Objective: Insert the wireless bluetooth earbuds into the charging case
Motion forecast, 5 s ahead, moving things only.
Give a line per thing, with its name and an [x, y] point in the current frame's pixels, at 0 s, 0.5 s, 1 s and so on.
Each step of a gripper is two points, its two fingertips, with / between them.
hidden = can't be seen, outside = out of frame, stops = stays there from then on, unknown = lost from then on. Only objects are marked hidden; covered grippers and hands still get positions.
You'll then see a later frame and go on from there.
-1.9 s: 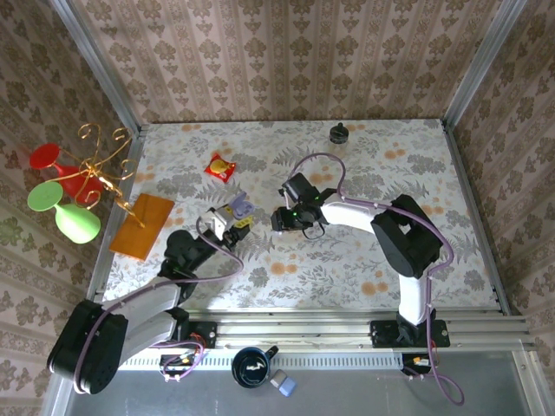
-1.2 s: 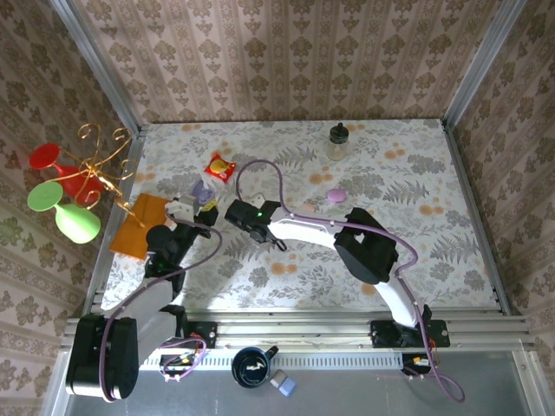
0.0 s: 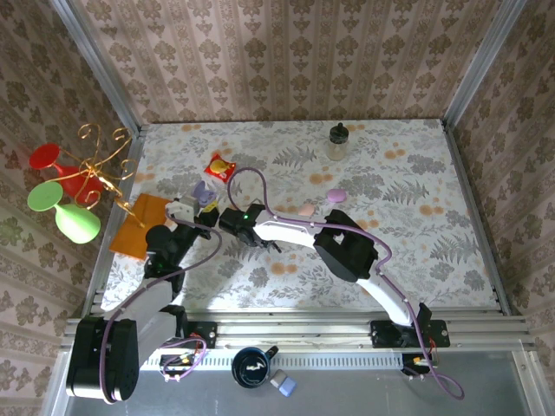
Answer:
lavender charging case: [205, 194] [205, 194] [214, 197] [232, 204] [249, 212] [263, 218] [263, 217] [263, 215] [263, 214] [263, 213] [263, 219]
robot's left gripper: [205, 196]/[215, 200] [205, 196]/[215, 200] [217, 199]/[226, 205] [246, 208]/[251, 217] [265, 218]/[267, 228] stops
robot's right gripper: [276, 229]/[282, 225] [278, 230]/[282, 227] [283, 223]/[287, 220] [293, 210]/[298, 208] [280, 214]/[284, 211] [271, 222]/[273, 220] [268, 220]/[271, 218] [266, 218]/[269, 215] [266, 215]/[269, 213] [266, 215]/[274, 210] [266, 207]/[279, 197]

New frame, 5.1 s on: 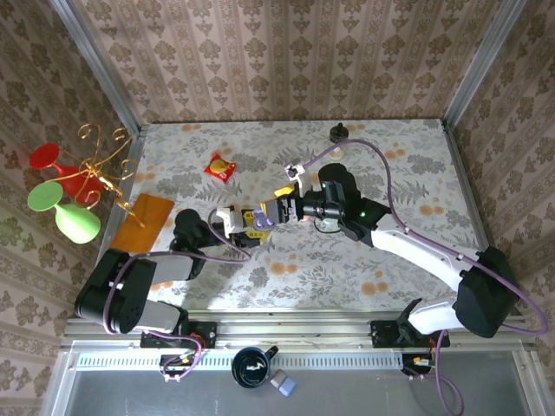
lavender charging case: [263, 220] [261, 219] [260, 217] [265, 212] [271, 207] [289, 207] [304, 218] [310, 236] stops
robot's left gripper: [268, 219]/[269, 231] [265, 216]/[268, 228] [262, 212]/[266, 224] [268, 208]/[272, 220] [273, 202]/[278, 213] [265, 196]/[278, 225] [268, 220]/[274, 253] [270, 227]/[274, 259] [250, 210]/[265, 238] [184, 205]/[216, 215] [170, 207]/[201, 210]
robot's right gripper: [262, 204]/[275, 194] [261, 213]/[271, 203] [272, 211]/[283, 203] [276, 201]/[282, 204] [273, 205]/[275, 207] [287, 202]/[288, 203] [308, 216]/[311, 218] [313, 235]/[318, 239] [320, 219]/[340, 228] [348, 196]/[380, 196] [373, 193]/[405, 195]

